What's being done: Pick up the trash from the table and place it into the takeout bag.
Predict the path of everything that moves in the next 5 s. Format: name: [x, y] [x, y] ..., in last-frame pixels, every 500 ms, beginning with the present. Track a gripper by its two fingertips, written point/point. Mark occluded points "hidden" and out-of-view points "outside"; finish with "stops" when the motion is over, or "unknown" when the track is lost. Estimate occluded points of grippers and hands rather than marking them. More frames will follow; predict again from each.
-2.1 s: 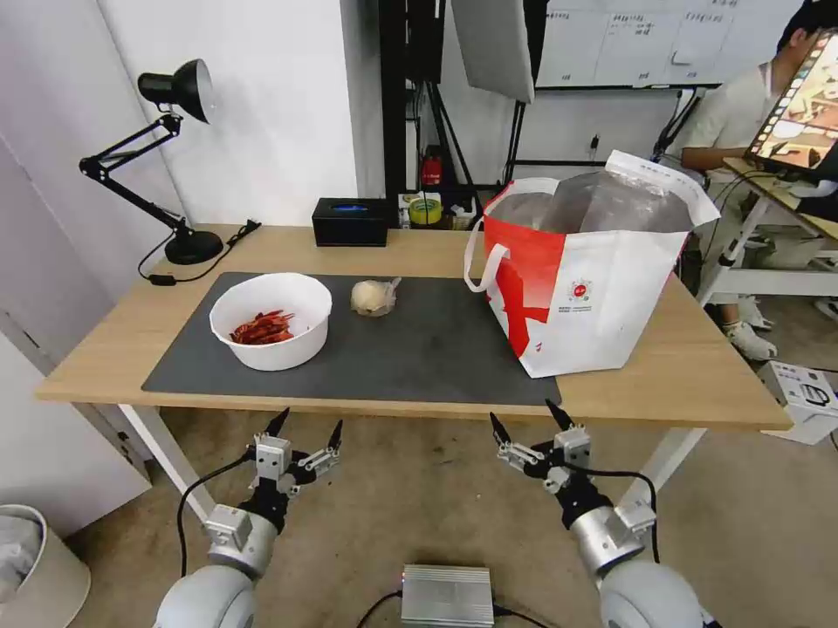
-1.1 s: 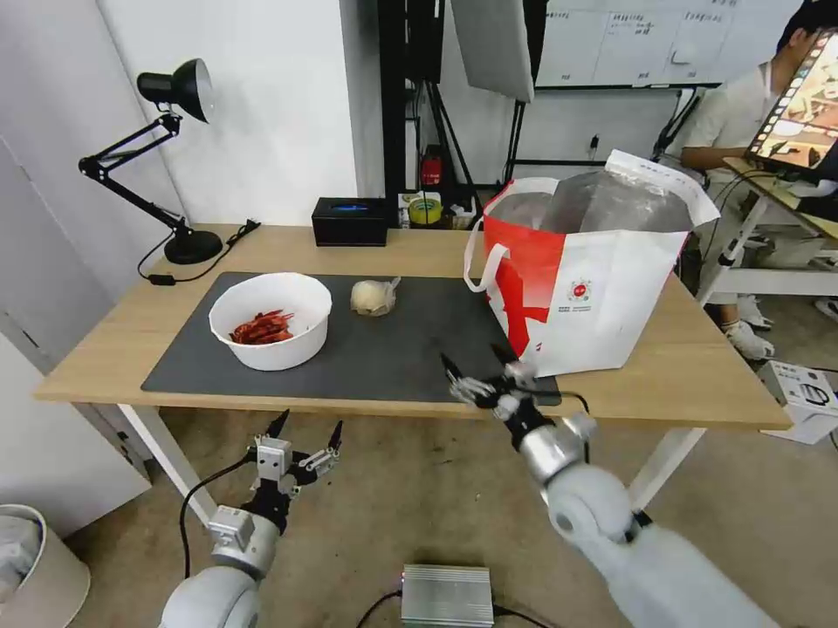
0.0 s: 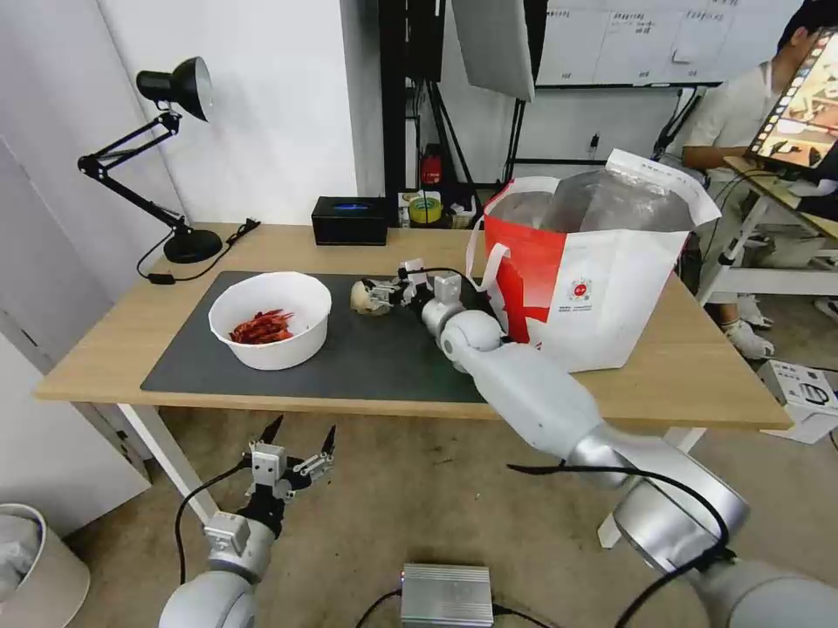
beige food ball in plastic wrap: [373, 297] [372, 297] [370, 297] [370, 295] [373, 288] [392, 270] [519, 160] [602, 182] [609, 200] [601, 207] hidden
robot's right gripper: [404, 269]/[364, 280] [386, 274]/[348, 286] [389, 282]/[352, 296] [382, 291]/[357, 301] [374, 287]/[370, 288] [394, 268]/[393, 269] [521, 164]/[518, 165] [606, 182]/[604, 182] [610, 202]/[609, 202] [616, 207]/[603, 206] [629, 208]/[583, 204]

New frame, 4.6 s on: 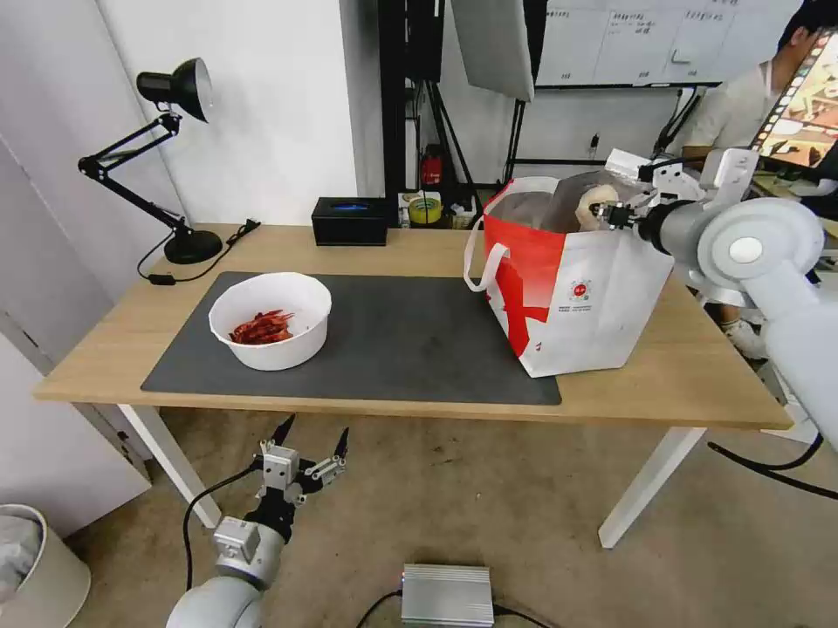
robot's left gripper: [292, 418]/[348, 430] [291, 417]/[347, 430] [294, 418]/[351, 430] [289, 418]/[347, 430] [294, 418]/[350, 431] [290, 419]/[347, 431] [289, 418]/[346, 430] [261, 394]/[320, 402] [194, 332]/[255, 338] [176, 308]/[234, 308] [178, 311]/[232, 309]
robot's right gripper: [614, 210]/[596, 207] [632, 208]/[581, 203] [628, 189]/[571, 186] [568, 267]/[511, 277] [558, 361]/[502, 374] [568, 397]/[511, 405] [575, 412]/[517, 416] stops

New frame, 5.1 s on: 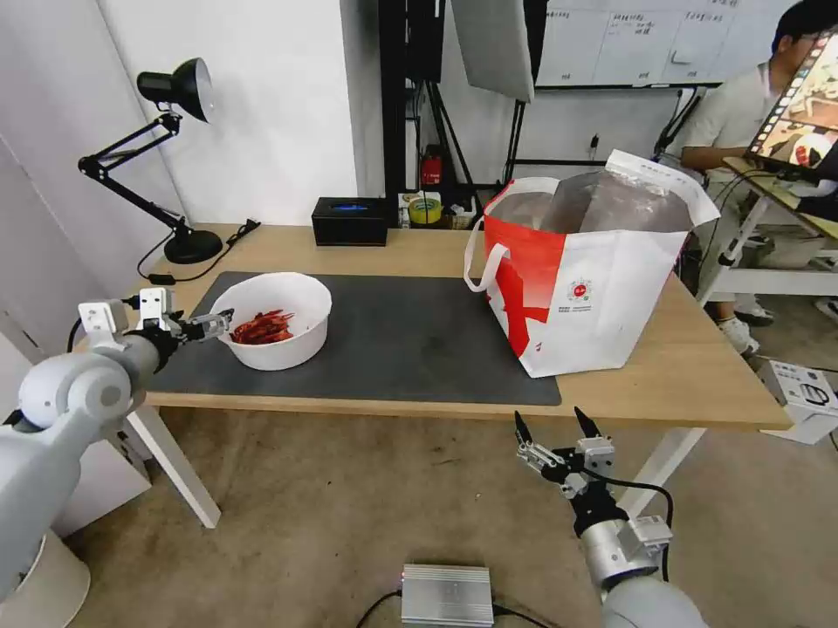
white bowl with crayfish shells: [271, 321] [271, 321] [271, 321] [271, 319] [268, 314] [265, 309] [269, 310] [292, 281] [324, 235] [376, 198] [424, 157]
robot's left gripper: [179, 312]/[233, 309] [173, 315]/[224, 308] [173, 315]/[224, 306] [183, 327]/[231, 315] [202, 328]/[230, 321] [220, 328]/[222, 328] [221, 321]/[221, 321] [248, 262]/[249, 262] [274, 224]/[274, 224] [328, 196]/[329, 196] [366, 147]/[366, 147]

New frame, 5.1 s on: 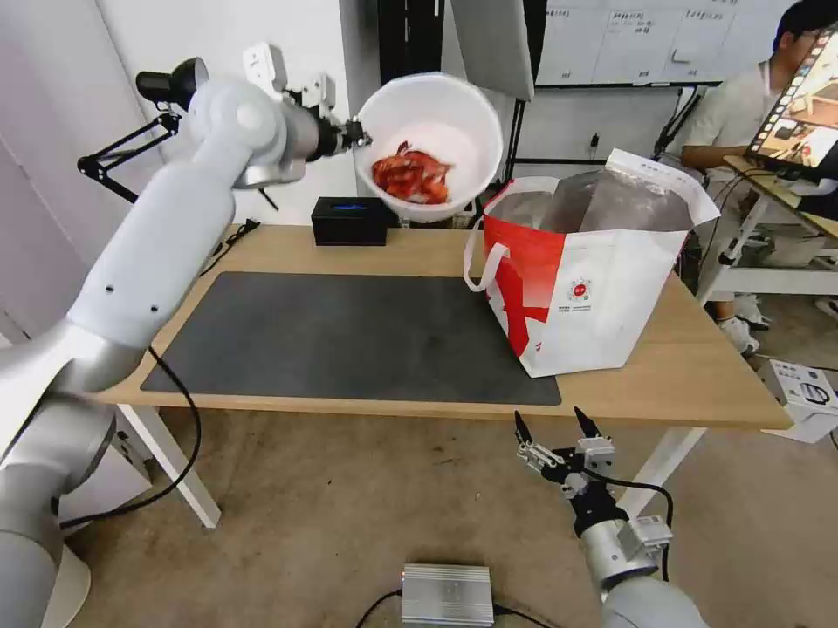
white bowl with crayfish shells: [428, 147] [496, 135] [543, 147] [562, 162] [560, 194] [576, 224] [557, 272] hidden hidden hidden hidden
robot's left gripper: [371, 135]/[371, 135] [430, 127]/[430, 127] [480, 140]/[480, 140] [498, 160]/[498, 160] [503, 180]/[503, 180] [516, 210]/[517, 210] [493, 198]/[526, 200] [445, 162]/[504, 155] [319, 205]/[372, 200] [265, 266]/[321, 270] [250, 318]/[306, 319]

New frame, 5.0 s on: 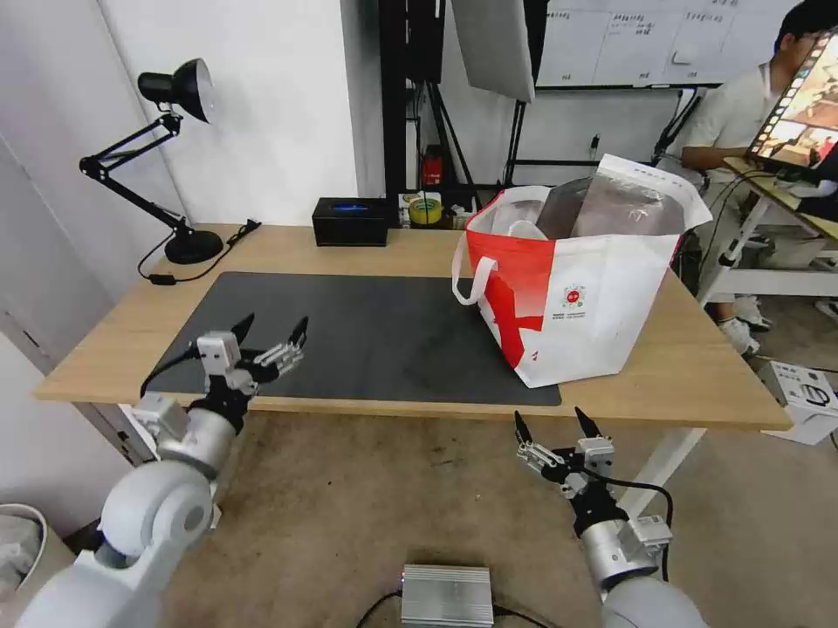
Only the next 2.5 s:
robot's left gripper: [250, 318]/[306, 319] [234, 352]/[293, 356] [211, 377]/[272, 380] [214, 393]/[276, 395] [220, 411]/[281, 413] [226, 423]/[286, 426]

